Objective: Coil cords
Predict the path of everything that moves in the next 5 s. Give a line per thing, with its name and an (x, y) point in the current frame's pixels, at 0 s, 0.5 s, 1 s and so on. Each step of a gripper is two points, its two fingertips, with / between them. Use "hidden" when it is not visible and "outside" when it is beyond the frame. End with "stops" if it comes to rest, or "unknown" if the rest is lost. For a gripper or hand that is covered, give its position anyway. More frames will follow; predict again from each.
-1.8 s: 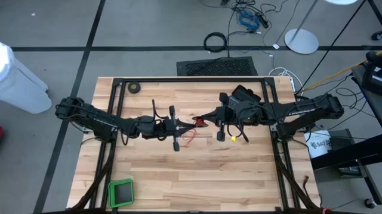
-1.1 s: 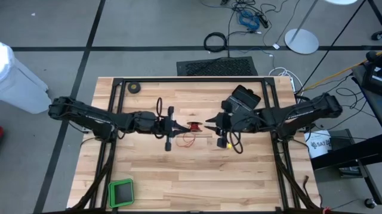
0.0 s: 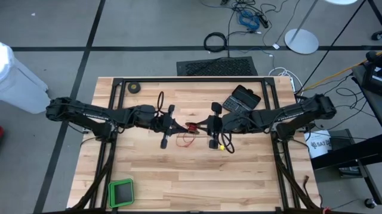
spool of red wire: (192, 128) (196, 124) (199, 119) (203, 117) (204, 118) (204, 119) (204, 120) (203, 117) stops
thin red wire: (186, 140) (186, 137) (187, 135) (188, 134) stops
robot's left gripper: (187, 131)/(187, 131) (187, 124)/(186, 129) (178, 123)/(179, 128) (189, 130)/(189, 135) (190, 126)/(192, 130) (181, 123)/(183, 127) (183, 141)/(184, 146) (194, 131)/(195, 136) (193, 126)/(194, 130) stops
robot's right gripper: (196, 127)/(196, 124) (196, 125)/(196, 125) (204, 116)/(204, 116) (209, 114)/(209, 114) stops

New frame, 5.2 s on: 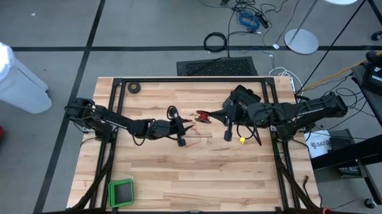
spool of red wire: (203, 117) (203, 118) (203, 115) (196, 109) (193, 102) (195, 99) (194, 104) (194, 110) (200, 115) stops
thin red wire: (190, 133) (190, 133) (190, 132) (189, 130) (191, 127) (192, 124) (185, 122) (177, 122) (177, 125) stops
robot's left gripper: (192, 121)/(193, 125) (193, 122)/(193, 123) (194, 130)/(194, 130) (196, 123)/(196, 123) (202, 128)/(202, 128) (205, 122)/(205, 122) (191, 106)/(191, 106) (182, 110)/(182, 110) (186, 118)/(186, 118) (196, 121)/(196, 122) (189, 130)/(191, 134)
robot's right gripper: (209, 114)/(209, 114) (209, 115)/(209, 115) (209, 113)/(209, 113) (202, 108)/(202, 108) (199, 100)/(199, 100) (200, 99)/(200, 99) (200, 102)/(200, 102) (200, 109)/(200, 109) (205, 112)/(205, 112) stops

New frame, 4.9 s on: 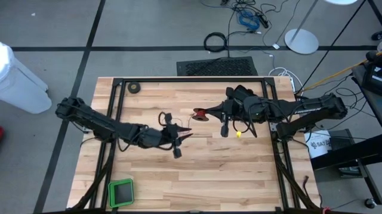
spool of red wire: (201, 115) (201, 115) (201, 115) (201, 115) (201, 115) (201, 114) (195, 108) (194, 105) (196, 104) (198, 106) (198, 110)
thin red wire: (178, 125) (177, 126) (177, 126) (177, 126) (177, 126) (177, 126) (180, 122) (182, 121) (185, 122) (190, 126) (191, 128)
robot's left gripper: (192, 128)/(193, 133) (179, 137)/(181, 141) (183, 133)/(185, 138) (184, 126)/(187, 132) (184, 127)/(186, 131) (185, 128)/(185, 128) (195, 118)/(195, 118) (197, 113)/(197, 113) (200, 114)/(200, 114) (205, 125)/(205, 125) (187, 114)/(187, 114)
robot's right gripper: (205, 110)/(205, 110) (205, 110)/(205, 110) (205, 111)/(205, 111) (205, 111)/(205, 111) (205, 111)/(205, 111) (205, 111)/(205, 111) (202, 105)/(202, 105) (199, 102)/(199, 102) (200, 102)/(200, 102) (203, 102)/(203, 102) (201, 107)/(201, 107)

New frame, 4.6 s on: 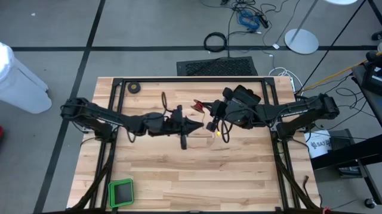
spool of red wire: (198, 106) (198, 110) (197, 114) (197, 118) (198, 118) (198, 118) (198, 118) (198, 118) stops
thin red wire: (192, 127) (191, 129) (189, 131) (190, 133) (194, 135) (194, 137) (194, 137) (194, 136) stops
robot's left gripper: (203, 125)/(203, 125) (183, 112)/(183, 112) (176, 116)/(176, 116) (178, 121)/(178, 121) (188, 130)/(189, 132) (181, 128)/(181, 132) (176, 134)/(178, 138) (188, 135)/(191, 140) (191, 128)/(194, 134) (193, 127)/(196, 131) (194, 128)/(194, 128)
robot's right gripper: (203, 103)/(203, 103) (200, 109)/(200, 109) (201, 114)/(201, 114) (201, 114)/(201, 114) (200, 113)/(200, 113) (200, 113)/(200, 113) (201, 113)/(201, 113) stops

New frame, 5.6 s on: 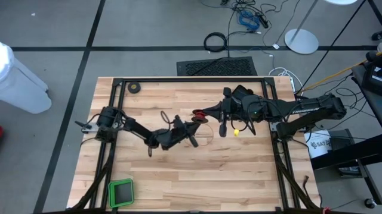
spool of red wire: (200, 116) (198, 107) (200, 108) (201, 108) (202, 109) (202, 109) (201, 109) (201, 112) (199, 116) stops
thin red wire: (200, 133) (207, 131) (207, 131) (206, 131) (205, 133) (202, 137) (199, 141) (196, 135) stops
robot's left gripper: (202, 122)/(202, 122) (214, 122)/(214, 122) (216, 121)/(216, 121) (217, 125)/(217, 125) (206, 122)/(206, 122) (201, 131)/(201, 131) (203, 141)/(203, 146) (189, 126)/(190, 134) (191, 118)/(191, 125) (193, 116)/(194, 124) (196, 116)/(196, 124)
robot's right gripper: (203, 111)/(203, 111) (202, 103)/(202, 103) (203, 102)/(203, 102) (205, 103)/(205, 103) (205, 105)/(205, 105) (204, 104)/(204, 104) (204, 104)/(204, 104) (203, 107)/(203, 107) (202, 111)/(202, 111) stops

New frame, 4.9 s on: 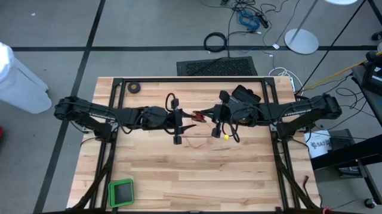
spool of red wire: (199, 117) (199, 119) (198, 121) (198, 122) (198, 123) (198, 124) (198, 122) (199, 119) (199, 115) stops
robot's left gripper: (195, 117)/(196, 124) (196, 120)/(196, 121) (195, 122)/(195, 122) (194, 124)/(194, 124) (195, 126)/(195, 126) (194, 127)/(194, 127) (195, 125)/(195, 128) (184, 116)/(185, 121) (182, 122)/(183, 126) (191, 129)/(193, 134) (192, 129)/(194, 135)
robot's right gripper: (201, 112)/(201, 112) (201, 113)/(201, 113) (202, 115)/(202, 114) (207, 122)/(208, 118) (204, 121)/(205, 116) (202, 121)/(202, 119) (202, 120)/(202, 120) (203, 115)/(203, 115) (205, 112)/(205, 112) stops

